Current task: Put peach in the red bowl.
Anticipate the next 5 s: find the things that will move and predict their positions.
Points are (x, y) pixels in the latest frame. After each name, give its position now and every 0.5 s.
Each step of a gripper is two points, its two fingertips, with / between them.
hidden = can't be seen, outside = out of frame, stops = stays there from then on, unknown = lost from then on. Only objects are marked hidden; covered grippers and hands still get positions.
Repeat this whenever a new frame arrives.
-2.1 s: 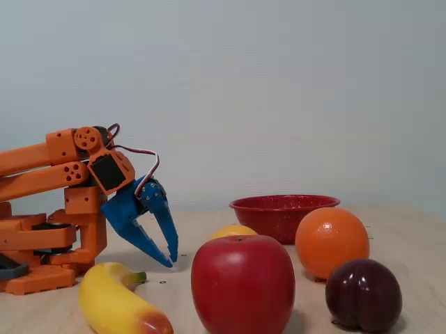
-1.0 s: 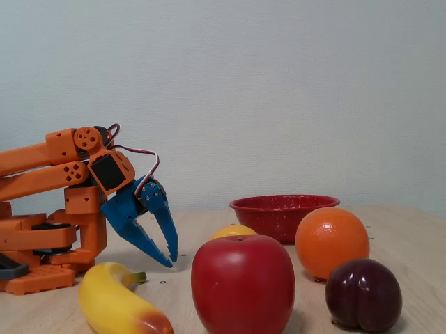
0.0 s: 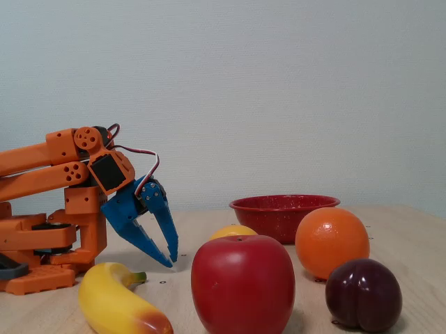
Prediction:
gripper: (166, 274)/(166, 274) (166, 274)/(167, 274) (166, 274)/(167, 274) (167, 274)/(167, 274) (164, 263)/(164, 263) (163, 249)/(163, 249) (170, 238)/(170, 238) (184, 228)/(184, 228) (204, 202)/(204, 202) (197, 202)/(210, 197) (190, 218)/(209, 207)

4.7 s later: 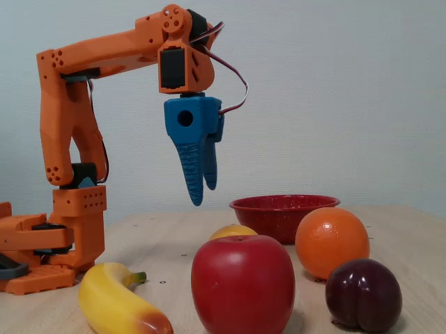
gripper: (197, 205)/(213, 198) (198, 235)/(216, 222) (205, 248)/(225, 233) (198, 201)/(247, 195) (173, 211)/(241, 218) (174, 230)/(249, 234) (183, 235)/(260, 237) (187, 252)/(265, 256) (189, 266)/(268, 275) (192, 271)/(270, 279) (206, 267)/(286, 270)

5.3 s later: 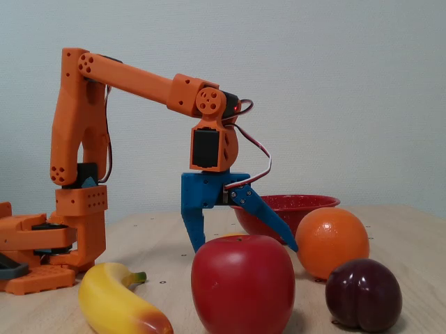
yellow peach: (235, 259) (237, 256) (240, 253) (239, 252) (239, 252) (238, 252) (238, 252) (238, 252) (240, 252) stops
gripper: (208, 266)/(290, 269) (199, 266)/(281, 273) (201, 267)/(284, 273) (202, 267)/(285, 272) (204, 266)/(285, 270) (201, 271)/(281, 277) (208, 267)/(287, 271) (204, 267)/(281, 273) (210, 265)/(287, 268) (210, 265)/(285, 269) (209, 269)/(274, 272)

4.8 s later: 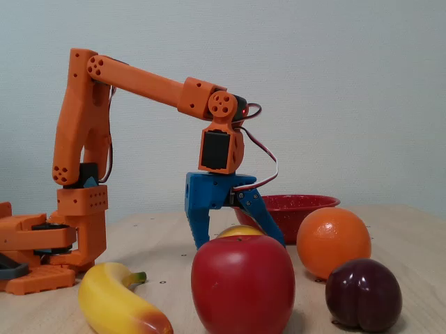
yellow peach: (241, 252) (238, 261) (223, 267) hidden hidden hidden hidden hidden hidden hidden hidden
gripper: (210, 267)/(280, 270) (208, 277)/(255, 279) (202, 272)/(262, 277) (203, 250)/(263, 249) (189, 235)/(241, 227) (176, 244)/(233, 232) (172, 283)/(228, 266) (186, 303)/(239, 283) (192, 302)/(242, 283) (201, 310)/(252, 290) (202, 311)/(251, 292)

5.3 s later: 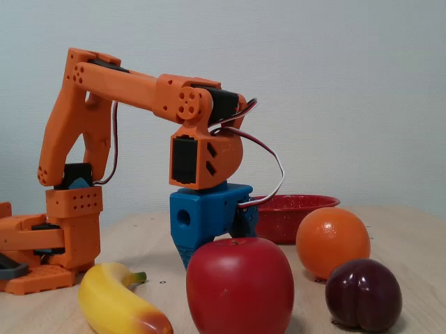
yellow peach: hidden hidden (227, 254) (228, 222) (250, 165) (275, 116) (264, 122) (269, 174) (277, 200) (282, 212) (286, 216)
gripper: (202, 311)/(251, 292) (202, 311)/(250, 292) (208, 302)/(253, 284) (199, 237)/(246, 228) (249, 181)/(292, 171) (264, 137)/(304, 117) (245, 139)/(281, 120) (256, 196)/(290, 186) (269, 223)/(295, 210) (268, 226)/(296, 212) (264, 199)/(287, 186)

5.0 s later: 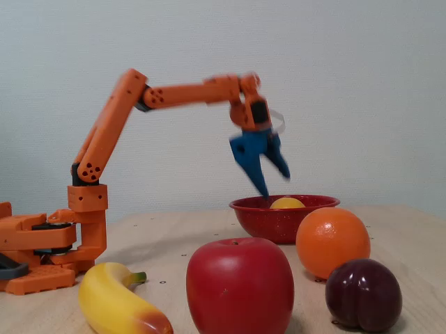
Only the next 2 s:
gripper: (264, 199)/(287, 186) (255, 144)/(264, 137) (230, 120)/(230, 120) (180, 144)/(180, 144) (163, 180)/(163, 180)

